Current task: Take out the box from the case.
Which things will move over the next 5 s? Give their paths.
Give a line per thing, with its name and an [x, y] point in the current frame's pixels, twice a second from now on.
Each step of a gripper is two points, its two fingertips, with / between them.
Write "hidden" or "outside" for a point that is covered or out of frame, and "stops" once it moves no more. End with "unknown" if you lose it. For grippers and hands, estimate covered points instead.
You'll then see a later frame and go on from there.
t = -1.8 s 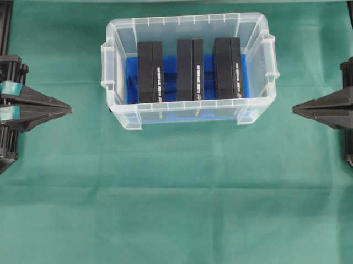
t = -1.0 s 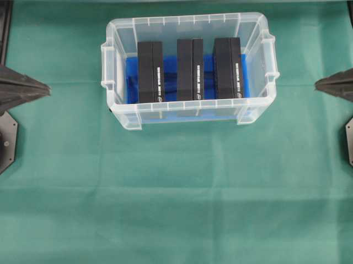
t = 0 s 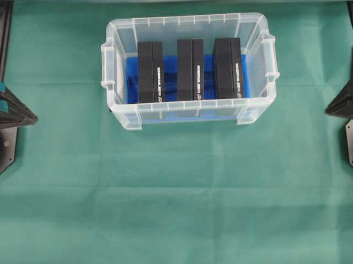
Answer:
left gripper: [37, 118]/[36, 122] [20, 120]/[18, 123] [16, 123]/[15, 126] [21, 120]/[19, 123] [21, 96]/[21, 99] [22, 77]/[22, 80] [26, 72]/[25, 75] [31, 70]/[31, 73] [34, 69]/[34, 73] stops
right gripper: [325, 109]/[326, 113] [343, 108]/[344, 111] [336, 110]/[337, 113] [329, 108]/[330, 112] [324, 83]/[325, 87] [321, 62]/[330, 65] [321, 54]/[342, 57] [327, 56]/[351, 56] [331, 61]/[352, 58] [328, 60]/[352, 57] [295, 58]/[330, 56]

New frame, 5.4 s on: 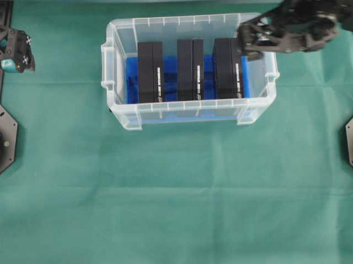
right gripper: [251, 58]/[295, 54] [197, 61]/[241, 57] [174, 65]/[218, 62] [174, 65]/[218, 62] [173, 65]/[218, 62] [172, 68]/[216, 65] [172, 72]/[216, 69] [170, 74]/[215, 71] [171, 76]/[214, 72] [171, 77]/[212, 74] [176, 75]/[207, 73]

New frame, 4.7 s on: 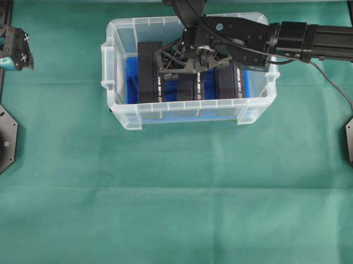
black rectangular box: [190, 76] [192, 75] [193, 73] [194, 65] [195, 52] [196, 43] [197, 41] [196, 38] [199, 38] [196, 54] [199, 91]
right gripper: [170, 78]/[211, 74] [178, 74]/[206, 72] [179, 72]/[206, 70] [180, 62]/[208, 60] [180, 45]/[211, 43] [180, 34]/[213, 33] [180, 32]/[213, 30] [180, 28]/[213, 27] [182, 29]/[216, 28] [179, 47]/[213, 45] [181, 88]/[216, 86]

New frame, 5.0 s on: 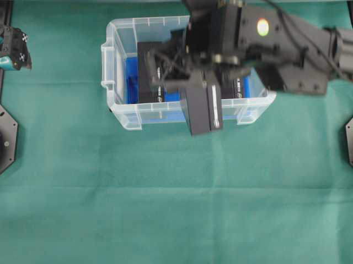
black rectangular box: [199, 92] [201, 143] [203, 195] [203, 209] [205, 210] [199, 210] [203, 207] [206, 203] [203, 201] [200, 190] [200, 190]
right gripper: [181, 89]/[216, 86] [184, 144]/[219, 141] [186, 200]/[222, 196] [186, 212]/[222, 209] [189, 213]/[223, 210] [185, 212]/[215, 208] [190, 207]/[218, 204] [191, 202]/[220, 199] [189, 201]/[217, 197] [182, 194]/[219, 189] [180, 187]/[222, 183]

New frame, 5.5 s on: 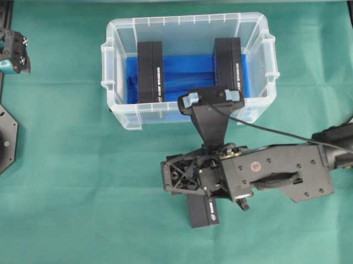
left gripper: [30, 70]/[30, 73] [31, 70]/[30, 73] [31, 70]/[30, 74] [31, 71]/[31, 74] [32, 71]/[32, 75] [33, 72]/[33, 75] [34, 73]/[33, 76] [34, 73]/[33, 76] [35, 73]/[34, 76] [24, 67]/[67, 67] [48, 62]/[112, 61]
right gripper: [179, 180]/[224, 176] [198, 179]/[244, 175] [217, 177]/[263, 174] [238, 170]/[284, 167] [269, 143]/[311, 138] [299, 115]/[337, 109] [318, 88]/[352, 82] [318, 62]/[352, 57] [319, 52]/[352, 48] [317, 51]/[352, 46] [315, 49]/[352, 45]

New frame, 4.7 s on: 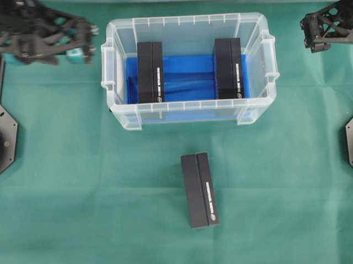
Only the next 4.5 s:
left gripper: [19, 64]/[83, 63] [66, 60]/[131, 60] [104, 56]/[169, 59] [103, 57]/[168, 60] [104, 59]/[168, 61] [106, 65]/[167, 68] [112, 72]/[170, 74] [117, 77]/[171, 79] [117, 78]/[170, 80] [117, 80]/[169, 81]

